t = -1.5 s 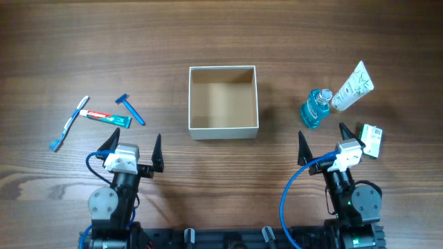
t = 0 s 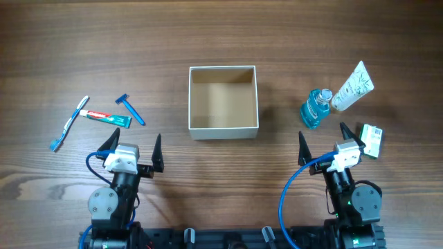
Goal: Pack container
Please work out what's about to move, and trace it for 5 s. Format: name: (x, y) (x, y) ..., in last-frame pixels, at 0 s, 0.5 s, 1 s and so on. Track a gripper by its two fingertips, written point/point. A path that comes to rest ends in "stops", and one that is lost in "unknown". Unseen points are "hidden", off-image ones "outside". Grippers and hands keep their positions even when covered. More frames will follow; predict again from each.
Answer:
robot's left gripper: (120, 129)/(158, 136) (120, 129)/(158, 136) (120, 129)/(158, 136) (120, 129)/(158, 136) (121, 130)/(158, 135) (113, 127)/(150, 126) (114, 130)/(151, 123) stops
robot's right gripper: (302, 133)/(339, 124) (302, 133)/(339, 124) (302, 133)/(339, 124) (302, 133)/(339, 124) (302, 132)/(337, 126) (307, 125)/(341, 124) (302, 112)/(339, 112) (309, 102)/(344, 101) (306, 102)/(339, 100) (309, 98)/(335, 96) (309, 103)/(328, 102)

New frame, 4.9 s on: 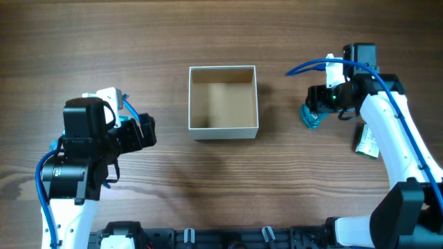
blue mouthwash bottle: (316, 109) (301, 93) (286, 77) (271, 61) (233, 85) (217, 89) stops
robot's right gripper: (308, 103)/(330, 101) (312, 103)/(324, 102) (301, 99)/(314, 98) (265, 59)/(280, 56) (218, 81)/(232, 80) (214, 78)/(227, 79) (214, 82)/(226, 83) (211, 82)/(227, 80) (208, 83)/(228, 78) (228, 72)/(255, 63) (360, 62)/(396, 72)

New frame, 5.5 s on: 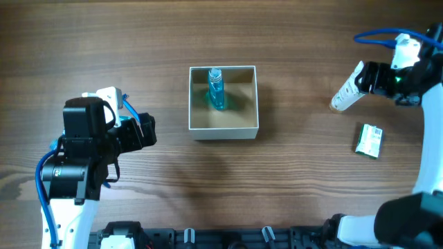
white lotion tube: (353, 87) (353, 87) (352, 87) (346, 89) (346, 88) (340, 80) (299, 67) (257, 75) (245, 75) stops
robot's right gripper: (356, 81)/(387, 87) (354, 81)/(380, 84) (357, 84)/(372, 86) (355, 83)/(358, 83) (356, 83)/(357, 83) (362, 75)/(363, 76) (311, 64)/(312, 64) (260, 66)/(261, 66) (250, 62)/(251, 62) (246, 66)/(254, 66) (240, 74)/(256, 72)

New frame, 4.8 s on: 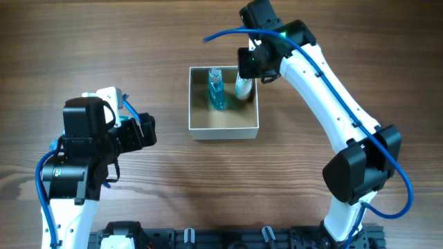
green and white soap box: hidden hidden hidden (370, 140) (370, 140) (370, 140) (368, 140) (369, 132) (349, 106) (286, 95) (244, 110)
robot's right gripper: (243, 70)/(257, 69) (260, 60)/(284, 59) (389, 75)/(421, 100) (369, 121)/(398, 141) (357, 132)/(385, 149) (353, 138)/(379, 153) (357, 140)/(373, 150) (358, 138)/(370, 147) (358, 87)/(374, 93) (276, 107)/(288, 90) (244, 118)/(247, 99)

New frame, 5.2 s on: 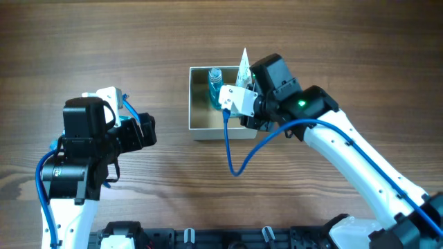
robot's left gripper: (116, 127)/(153, 121) (116, 127)/(153, 121) (116, 127)/(153, 121) (116, 127)/(153, 121) (116, 127)/(153, 121) (117, 101)/(148, 85) (132, 118)/(157, 99) (123, 113)/(147, 93) (124, 114)/(147, 95) (133, 115)/(140, 109) (135, 113)/(138, 111)
robot's right gripper: (242, 116)/(245, 98) (238, 116)/(241, 99) (236, 121)/(241, 92) (234, 114)/(247, 89) (303, 77)/(341, 80) (297, 96)/(330, 104) stops

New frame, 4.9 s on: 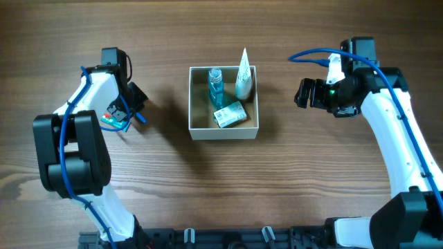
blue razor: (132, 108) (134, 93) (140, 83) (165, 96) (190, 108) (211, 118) stops
robot's left gripper: (135, 114)/(138, 111) (136, 113)/(137, 112) (157, 78)/(157, 78) (215, 104)/(215, 104) (221, 106)/(223, 111) (208, 98)/(217, 113) (87, 90)/(124, 79) (87, 122)/(109, 97) (97, 125)/(113, 105) (97, 126)/(114, 106) (105, 118)/(106, 117)

